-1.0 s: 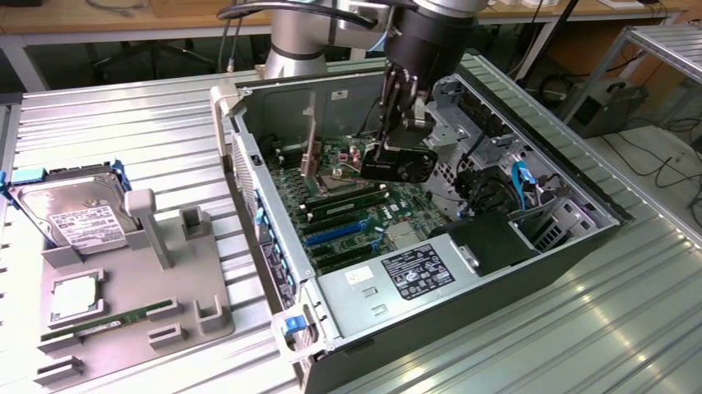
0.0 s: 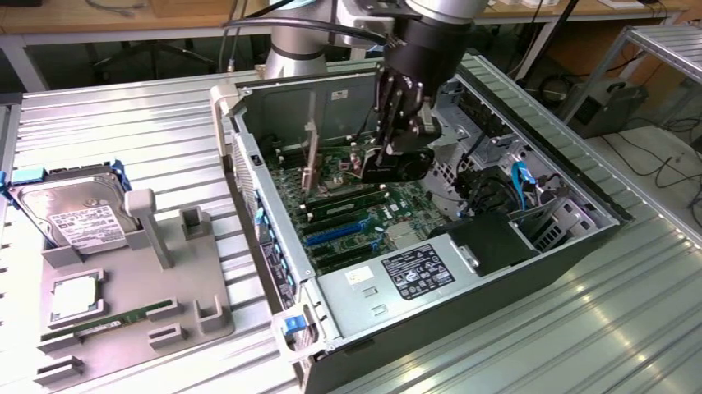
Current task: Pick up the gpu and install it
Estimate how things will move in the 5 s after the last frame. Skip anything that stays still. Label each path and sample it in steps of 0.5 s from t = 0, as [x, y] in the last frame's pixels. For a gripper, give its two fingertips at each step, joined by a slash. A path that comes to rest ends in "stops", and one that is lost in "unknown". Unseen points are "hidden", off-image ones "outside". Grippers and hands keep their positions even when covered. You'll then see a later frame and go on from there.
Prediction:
graphics card with black cooler: [370, 165] [369, 168] [368, 170] [366, 172] [363, 177] [359, 181] [355, 186] [351, 191] [347, 195] [344, 200] [342, 204]
gripper: [437, 154]/[441, 163] [436, 156]/[441, 165] [435, 156]/[440, 165] [434, 158]/[438, 167] [431, 162]/[435, 171] [425, 168]/[429, 176] [420, 172]/[424, 181] [414, 178]/[418, 187] [410, 184]/[414, 192] [407, 189]/[411, 198] [404, 194]/[408, 203]

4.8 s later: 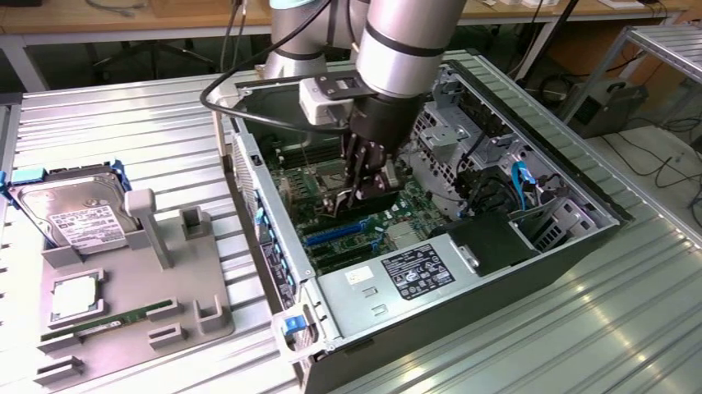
graphics card with black cooler: [342, 202] [341, 206] [339, 210] [336, 215] [334, 220] stops
gripper: [405, 192]/[409, 201] [403, 196]/[406, 205] [402, 196]/[406, 205] [396, 206]/[400, 214] [392, 207]/[398, 223] [396, 199]/[398, 202] [390, 202]/[391, 203] stops

